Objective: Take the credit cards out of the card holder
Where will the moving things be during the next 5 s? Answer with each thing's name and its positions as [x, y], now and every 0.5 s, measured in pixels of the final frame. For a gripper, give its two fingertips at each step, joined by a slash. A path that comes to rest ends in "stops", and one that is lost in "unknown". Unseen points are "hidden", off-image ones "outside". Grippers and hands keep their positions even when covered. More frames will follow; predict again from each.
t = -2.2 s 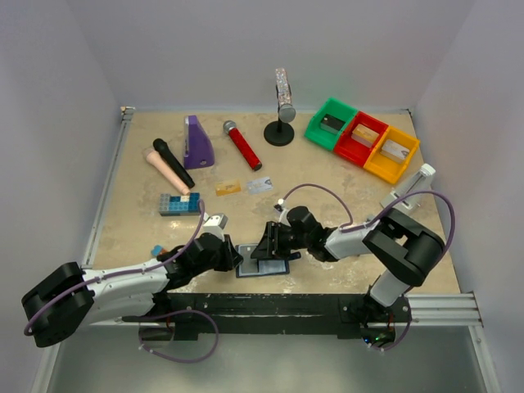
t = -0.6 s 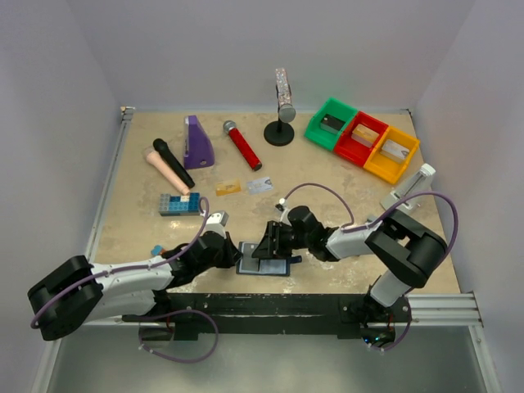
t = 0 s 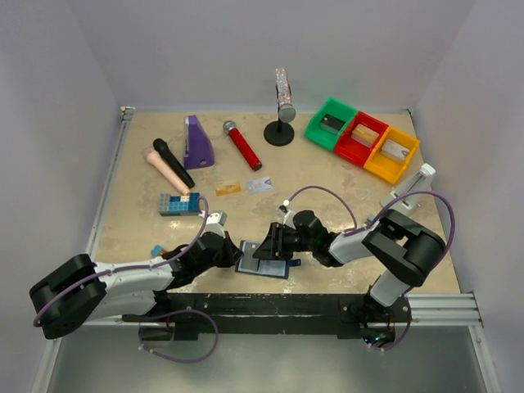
black credit card: [251, 257] [251, 256] [252, 256] [254, 256] [255, 257] [256, 258] [258, 259] [262, 259] [266, 258] stops
robot's right gripper: [253, 256]/[260, 258] [252, 255]/[259, 257] [250, 250]/[256, 253] [245, 250]/[251, 254] [245, 252]/[251, 255] [248, 254]/[254, 257] [251, 256]/[257, 258] [257, 257]/[262, 260] [260, 256]/[265, 258] [265, 257]/[268, 258] [267, 257]/[267, 257]

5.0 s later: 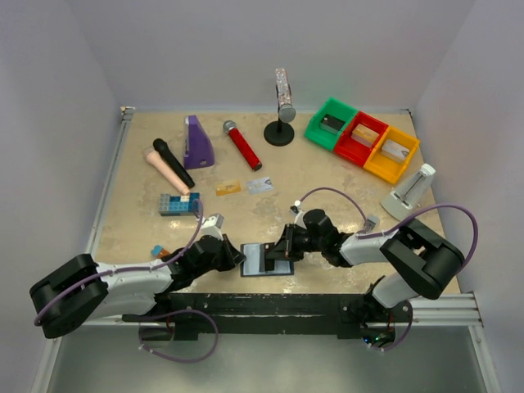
black credit card: [268, 257] [274, 255] [281, 250] [285, 247] [284, 268] [282, 280] [278, 274] [261, 242] [254, 229] stops
robot's left gripper: [244, 257]/[244, 257] [241, 258]/[241, 258] [232, 258]/[240, 257] [241, 234]/[250, 242] [261, 257]/[263, 271] [268, 264]/[267, 275] [268, 272]/[268, 272] [250, 243]/[250, 243] [244, 231]/[244, 231] stops
robot's right gripper: [267, 257]/[267, 257] [272, 255]/[272, 255] [281, 248]/[281, 248] [286, 253]/[286, 253] [286, 283]/[286, 283] [281, 281]/[281, 281] [277, 282]/[278, 276] [287, 253]/[298, 239] [275, 247]/[283, 238] [269, 240]/[273, 234] [267, 236]/[268, 234]

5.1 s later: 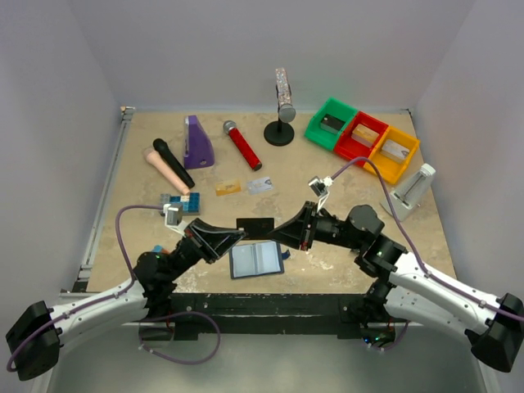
black credit card: [255, 228] [281, 194] [284, 192] [289, 180] [288, 177] [288, 179] [288, 179] [288, 181] [287, 186] stops
robot's left gripper: [244, 231]/[244, 231] [233, 226]/[236, 230] [218, 240]/[233, 236] [214, 243]/[233, 240] [213, 242]/[233, 240] [213, 242]/[234, 240] [213, 242]/[234, 240] [213, 242]/[233, 240] [212, 242]/[232, 240] [211, 245]/[232, 241] [216, 256]/[234, 251]
robot's right gripper: [267, 235]/[267, 235] [291, 201]/[291, 201] [289, 190]/[289, 190] [294, 180]/[294, 180] [293, 177]/[293, 177] [294, 179]/[294, 179] [292, 179]/[295, 180] [293, 180]/[298, 181] [301, 180]/[309, 183] [291, 213]/[314, 206] [284, 243]/[305, 237]

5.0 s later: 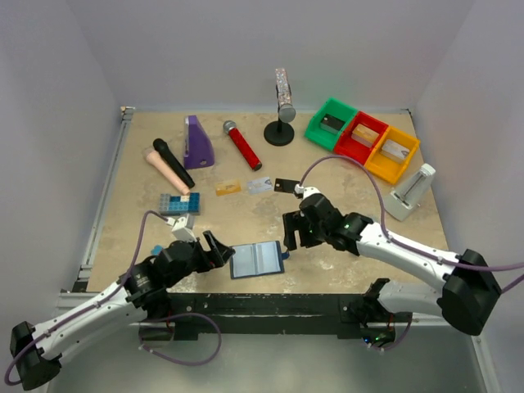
robot's left gripper: [215, 255]/[234, 250] [221, 259]/[237, 255] [226, 261]/[240, 258] [237, 262]/[249, 261] [250, 259]/[264, 260] [252, 259]/[266, 261] [253, 259]/[264, 260] [252, 259]/[265, 261] [251, 258]/[263, 259] [244, 257]/[258, 259] [251, 257]/[265, 260]
robot's right gripper: [285, 242]/[307, 236] [283, 253]/[294, 250] [287, 255]/[287, 255] [286, 260]/[286, 260] [279, 260]/[279, 260] stops

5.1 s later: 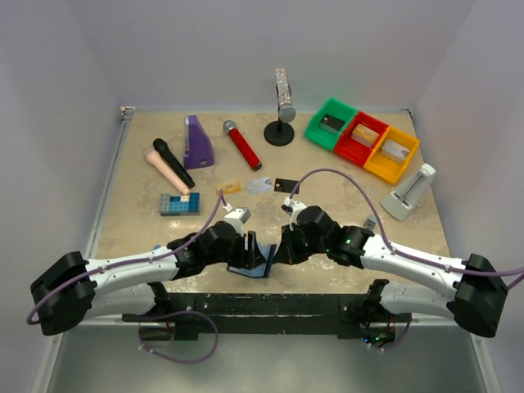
blue card holder: [252, 260] [251, 260] [252, 260] [253, 260] [253, 259] [255, 257] [257, 257] [257, 257] [260, 256] [264, 257] [264, 259]
robot's left gripper: [252, 257]/[266, 260] [260, 258]/[274, 262] [253, 256]/[267, 261] [255, 256]/[269, 260] [255, 257]/[269, 261] [252, 256]/[266, 260] [242, 252]/[257, 256] [240, 252]/[255, 256] [260, 257]/[273, 262] [253, 239]/[265, 242] [247, 251]/[250, 251]
robot's right gripper: [275, 259]/[275, 259] [276, 259]/[276, 259] [279, 255]/[279, 255] [279, 255]/[279, 255] [279, 255]/[279, 255] [280, 256]/[280, 256] [280, 255]/[280, 255] [281, 255]/[281, 255] [290, 254]/[290, 254] [294, 246]/[306, 243] [264, 253]/[268, 253]

